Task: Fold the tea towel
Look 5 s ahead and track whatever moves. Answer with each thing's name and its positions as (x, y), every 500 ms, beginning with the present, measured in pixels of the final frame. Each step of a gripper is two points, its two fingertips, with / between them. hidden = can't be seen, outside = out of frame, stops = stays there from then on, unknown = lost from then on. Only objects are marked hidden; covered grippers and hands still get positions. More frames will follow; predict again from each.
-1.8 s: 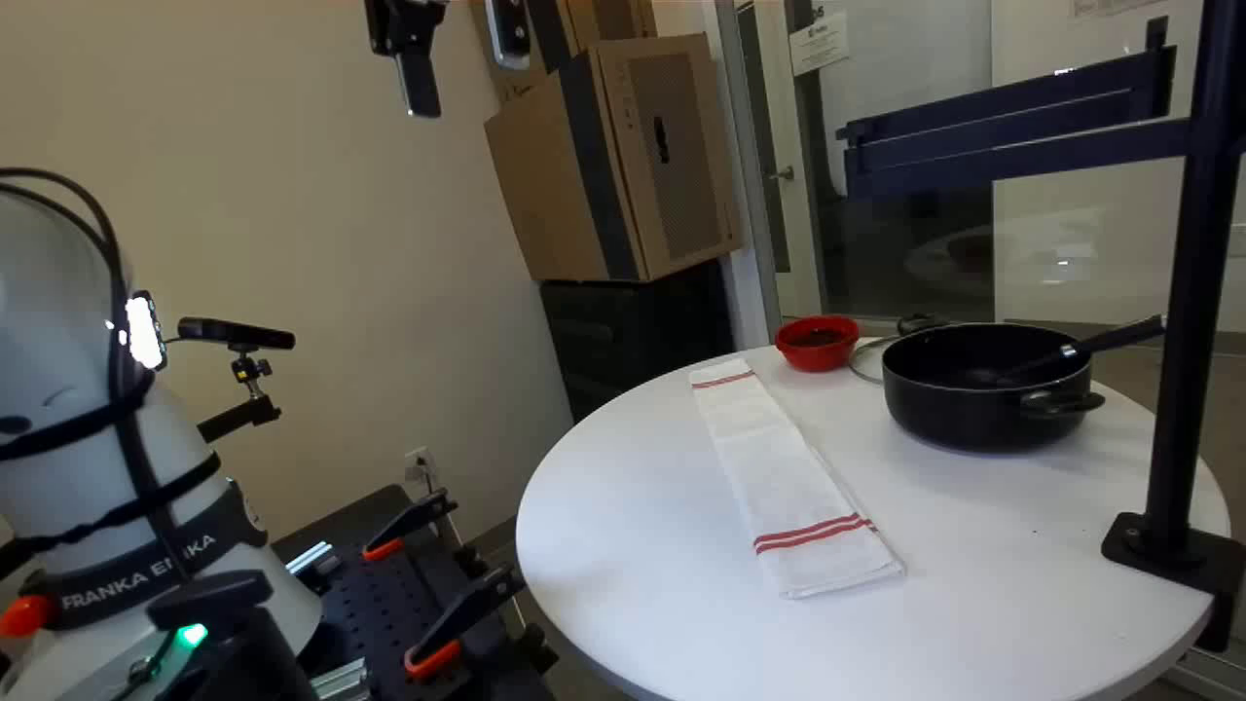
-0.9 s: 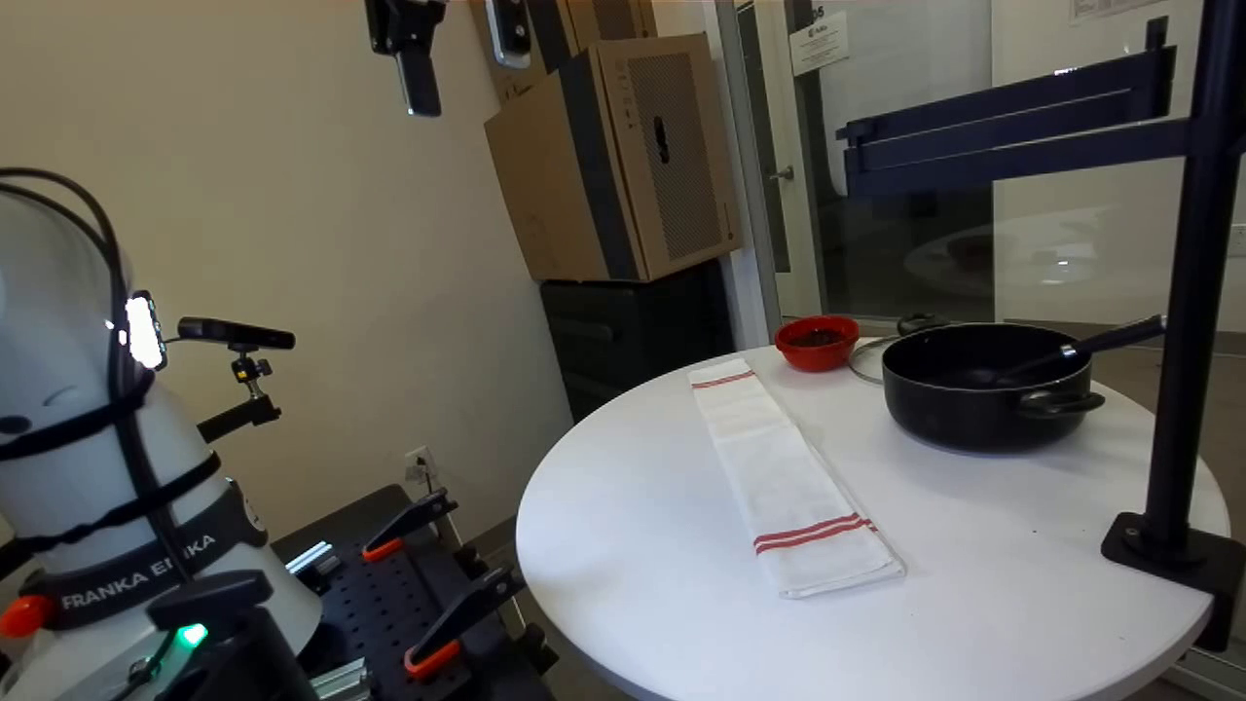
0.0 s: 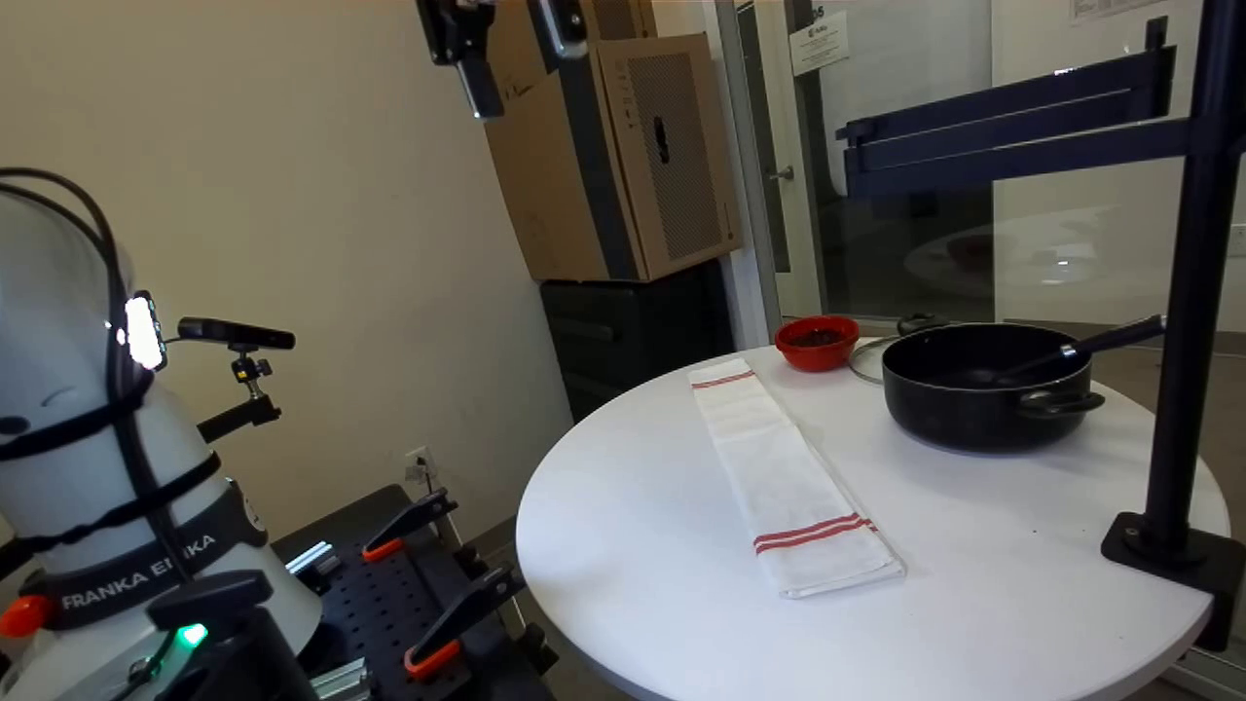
gripper: (576, 54)/(500, 116) (643, 63)/(579, 129) (649, 75)/(585, 141) (627, 168)/(564, 212) (697, 228)/(645, 258) (706, 356)/(655, 354) (693, 379)/(658, 364) (722, 419)/(700, 385) (751, 529)/(728, 476) (807, 547)/(776, 492) (827, 520)/(792, 472)

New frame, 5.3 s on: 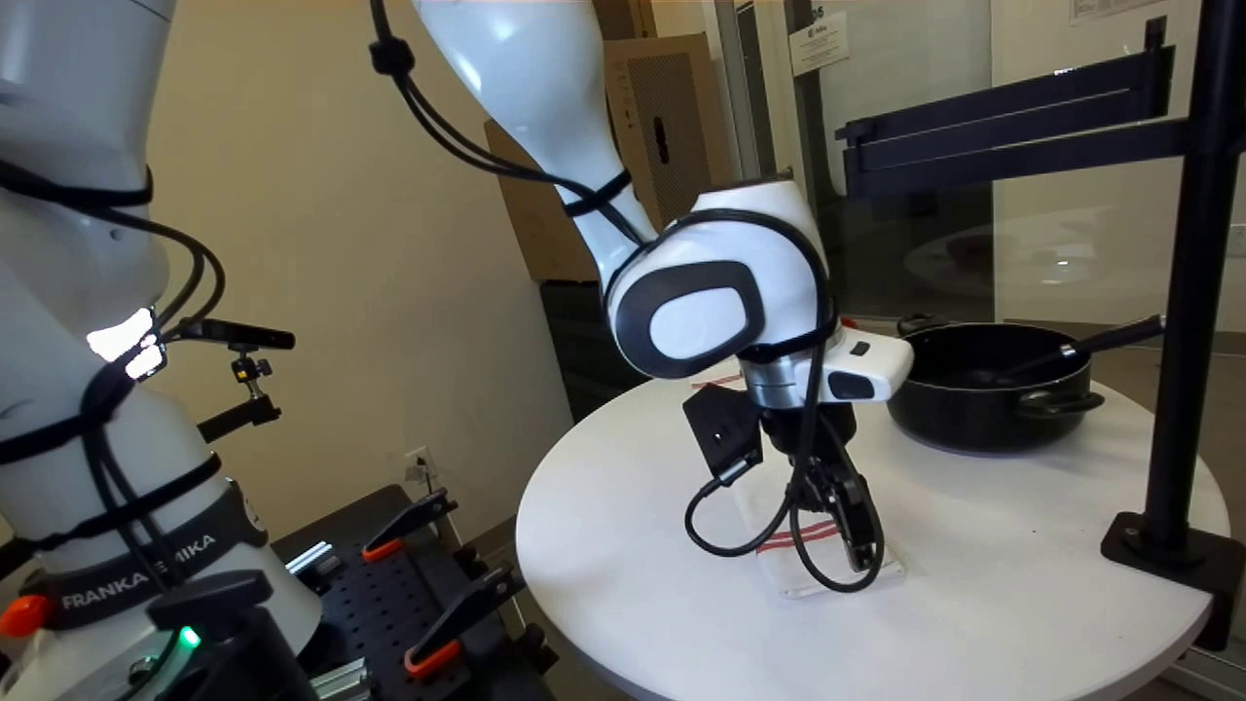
white tea towel with red stripes: (788, 483) (788, 483) (789, 482) (792, 479) (793, 458) (808, 416) (840, 381) (867, 366) (839, 428) (799, 425) (775, 399)
gripper: (861, 565)/(821, 511) (872, 619)/(829, 561) (862, 601)/(826, 556) (861, 570)/(849, 555) (859, 536)/(856, 533) (886, 414)/(883, 411) (908, 280)/(905, 278) (915, 258)/(911, 257) (821, 354)/(818, 352) (737, 342)/(735, 341) (715, 303)/(714, 302)

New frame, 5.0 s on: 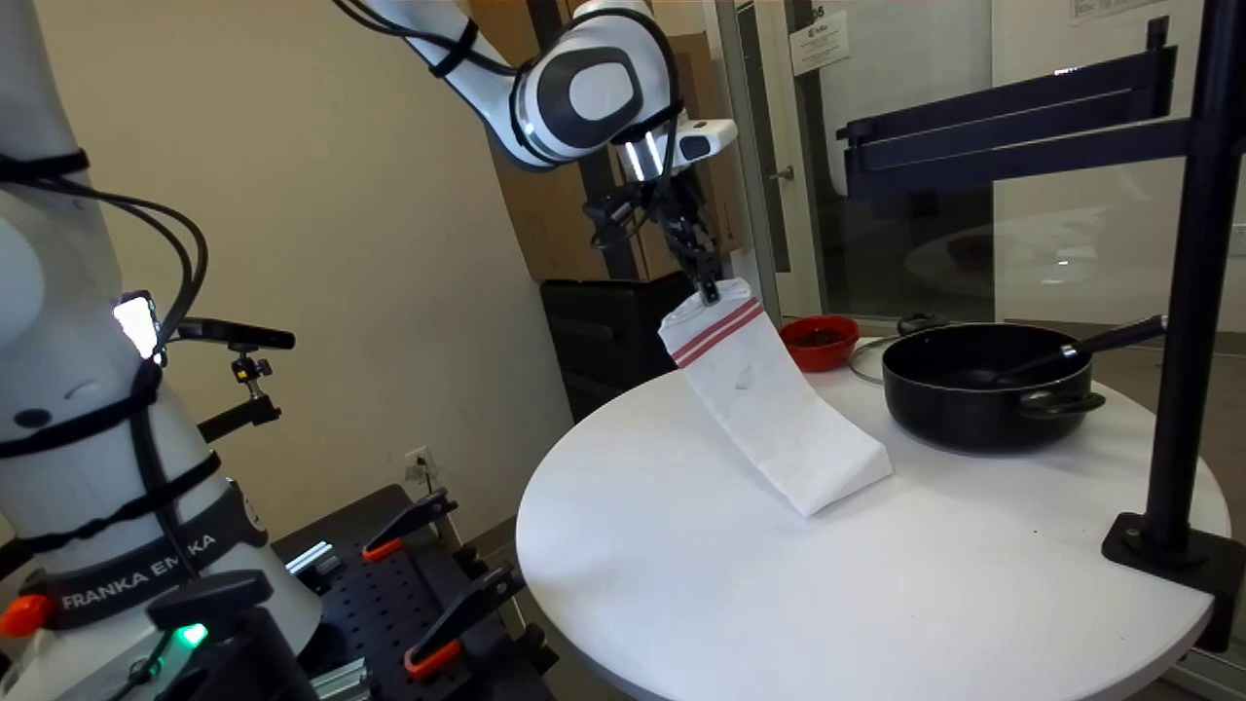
white tea towel with red stripes: (775, 399) (787, 403) (800, 413) (807, 419) (811, 426) (816, 434) stops
gripper: (715, 303)/(714, 302) (736, 306)/(735, 305) (762, 335)/(761, 333) (768, 305)/(767, 303) (776, 329)/(775, 328) (792, 377)/(791, 376) (787, 382)/(785, 380) (790, 402)/(788, 401) (757, 402)/(755, 401) (743, 376)/(742, 375) (749, 378)/(748, 377)

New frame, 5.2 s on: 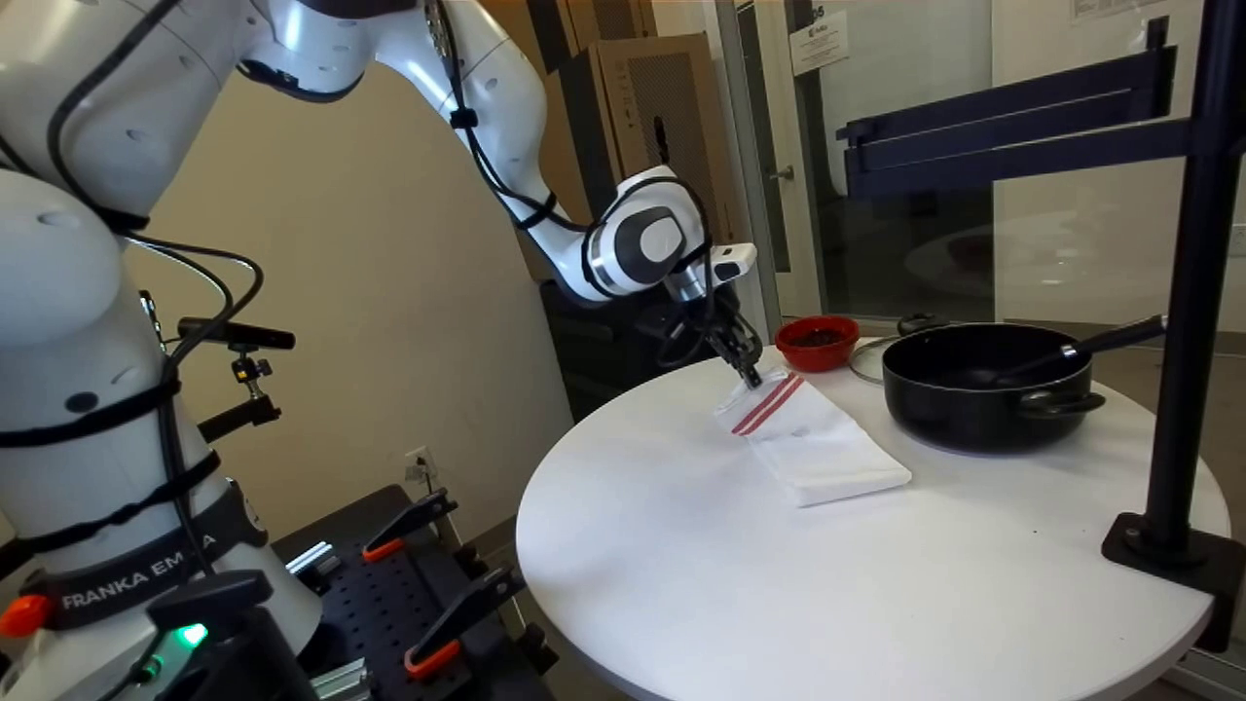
gripper: (757, 385)/(755, 384) (768, 409)/(766, 408) (763, 400)/(762, 399) (764, 391)/(763, 390) (766, 393)/(765, 392) (767, 393)/(766, 392) (769, 396)/(762, 390) (772, 389)/(755, 375) (772, 381)/(748, 367) (802, 358)/(772, 349) (833, 381)/(801, 369)

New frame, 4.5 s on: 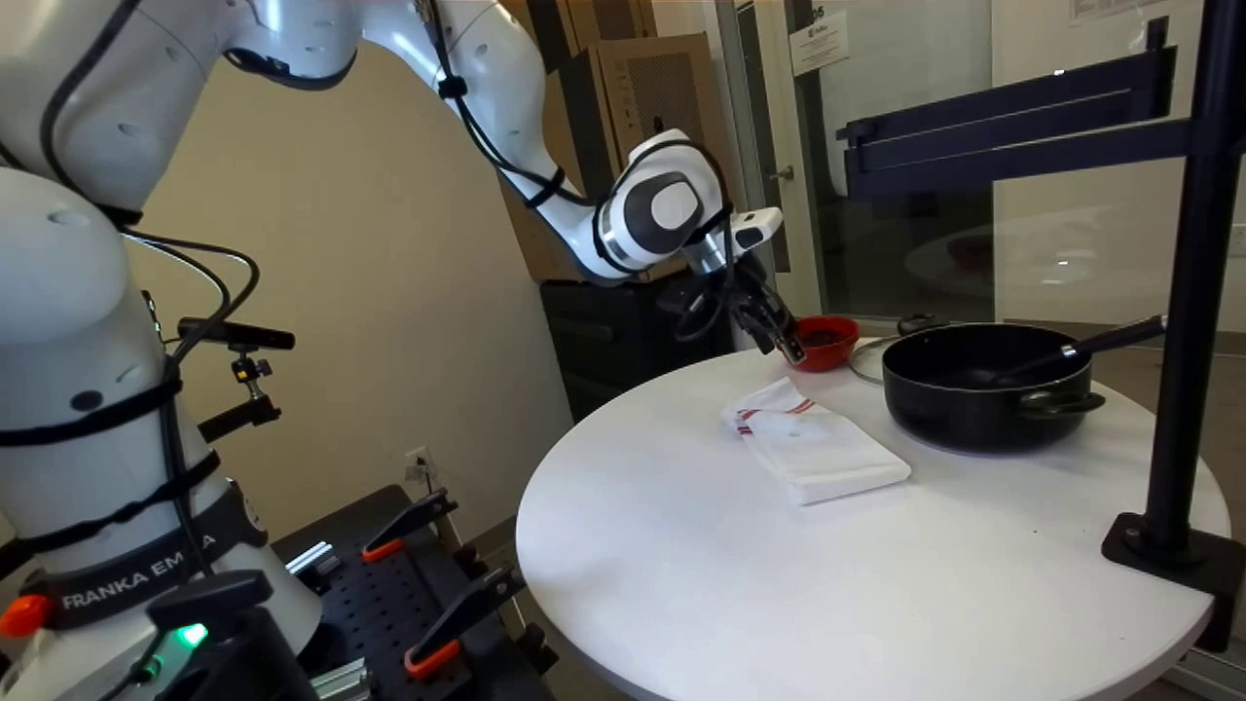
gripper: (800, 360)/(771, 351) (830, 377)/(799, 365) (863, 432)/(826, 411) (853, 450)/(815, 425) (851, 454)/(813, 429) (853, 462)/(814, 435) (849, 517)/(812, 484) (851, 515)/(814, 484) (841, 477)/(805, 453) (839, 481)/(803, 458) (842, 495)/(824, 482)

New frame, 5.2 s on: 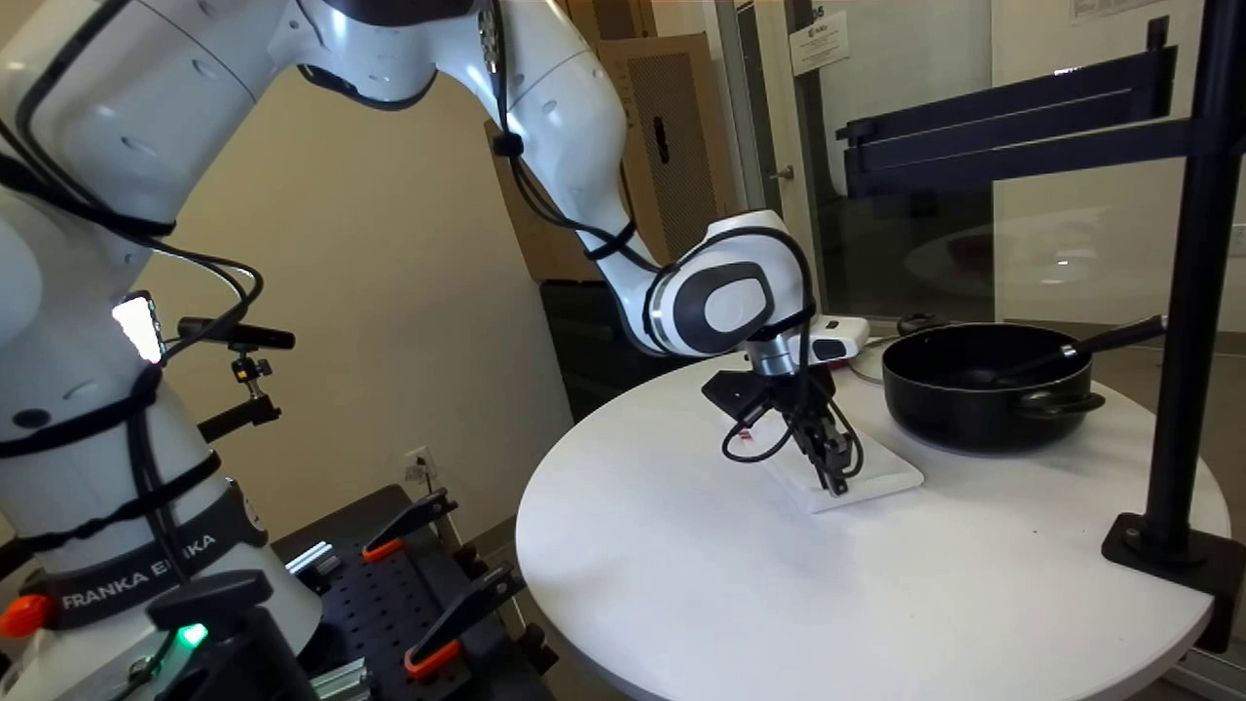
white tea towel with red stripes: (825, 450) (825, 452) (812, 437) (799, 422) (785, 407) (792, 437) (790, 416) (775, 403) (776, 419) stops
gripper: (841, 494)/(832, 487) (837, 492)/(837, 491) (826, 442)/(825, 442) (779, 328)/(778, 328) (736, 372)/(736, 372) (749, 437)/(749, 437) (749, 374)/(749, 373) (730, 362)/(729, 362) (747, 415)/(731, 414) (768, 430)/(733, 429) (758, 415)/(721, 412)

